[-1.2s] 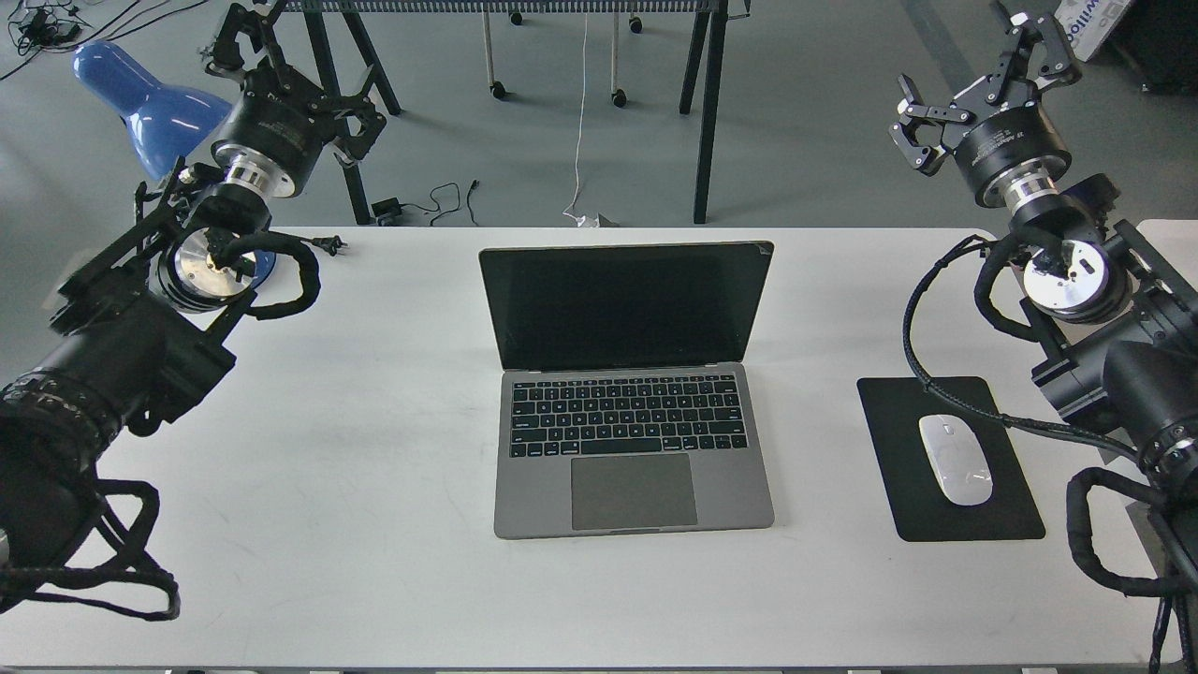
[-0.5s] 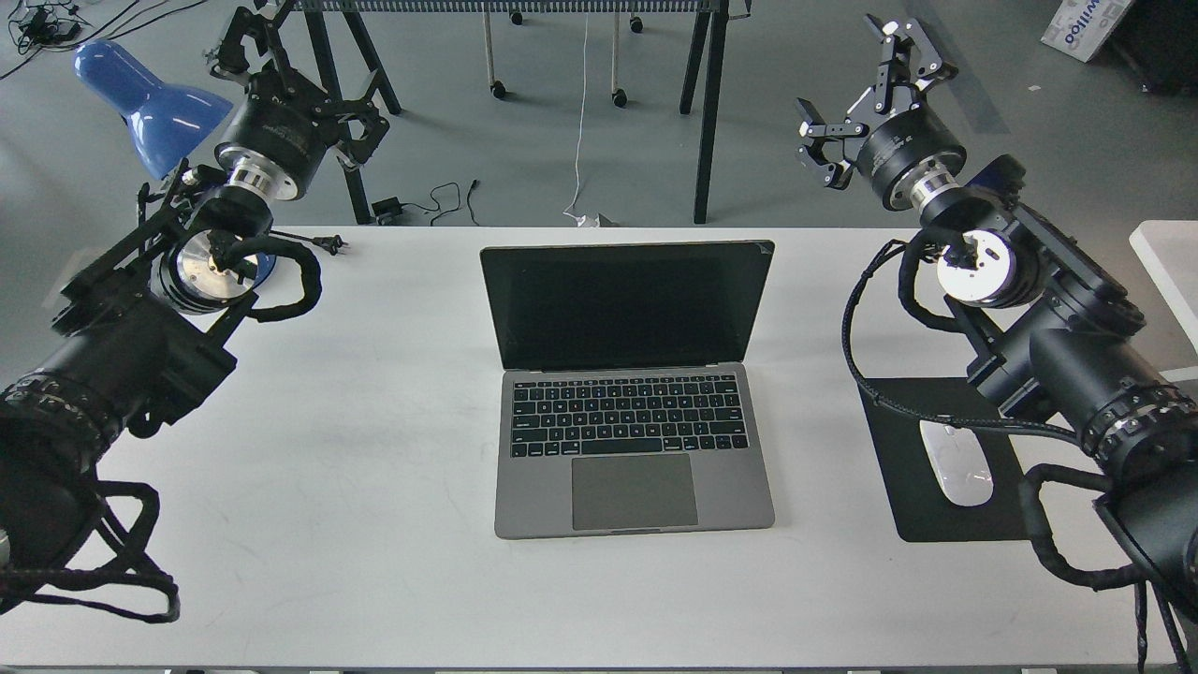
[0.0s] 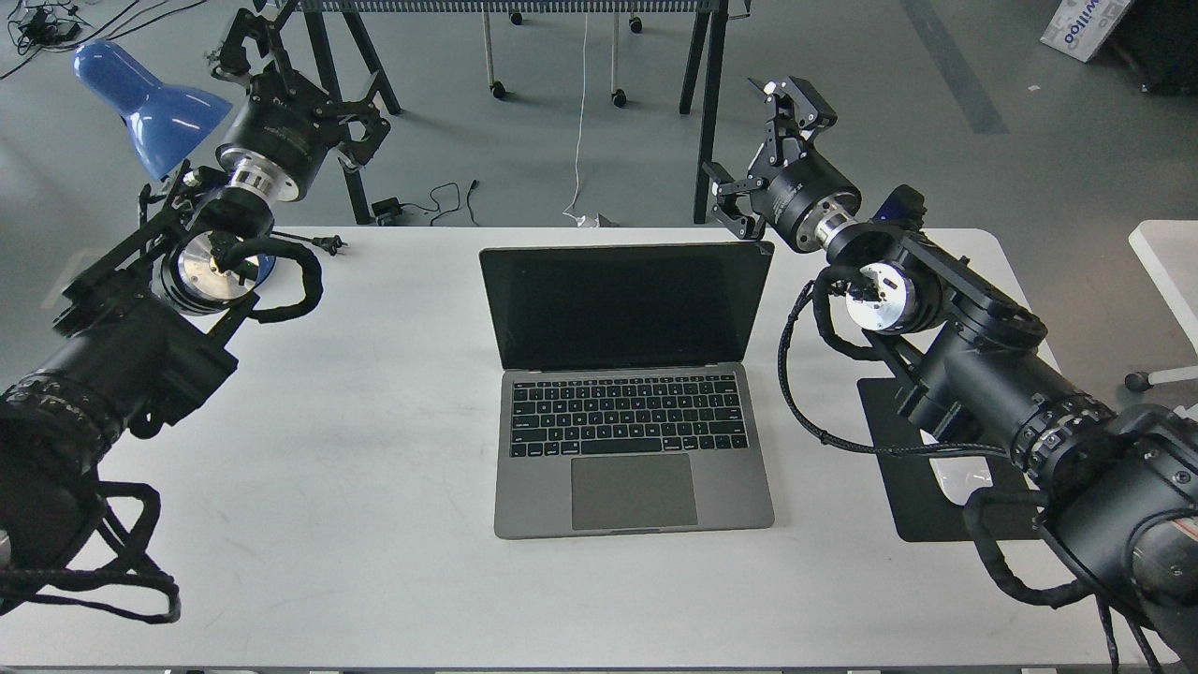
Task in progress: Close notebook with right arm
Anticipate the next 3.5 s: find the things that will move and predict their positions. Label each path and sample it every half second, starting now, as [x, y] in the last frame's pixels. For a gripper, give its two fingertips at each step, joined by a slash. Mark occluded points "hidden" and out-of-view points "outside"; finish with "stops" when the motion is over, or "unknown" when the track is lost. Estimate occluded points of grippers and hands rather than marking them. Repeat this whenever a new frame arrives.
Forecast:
grey laptop: [629, 388] [629, 401] [631, 437] [633, 450] stops
robot's right gripper: [752, 83]/[711, 159] [720, 125]/[690, 202] [705, 195]/[678, 272] [700, 293]/[685, 367] [694, 353]/[686, 424] [693, 373]/[689, 444] [690, 323]/[680, 396] [858, 59]/[793, 137]

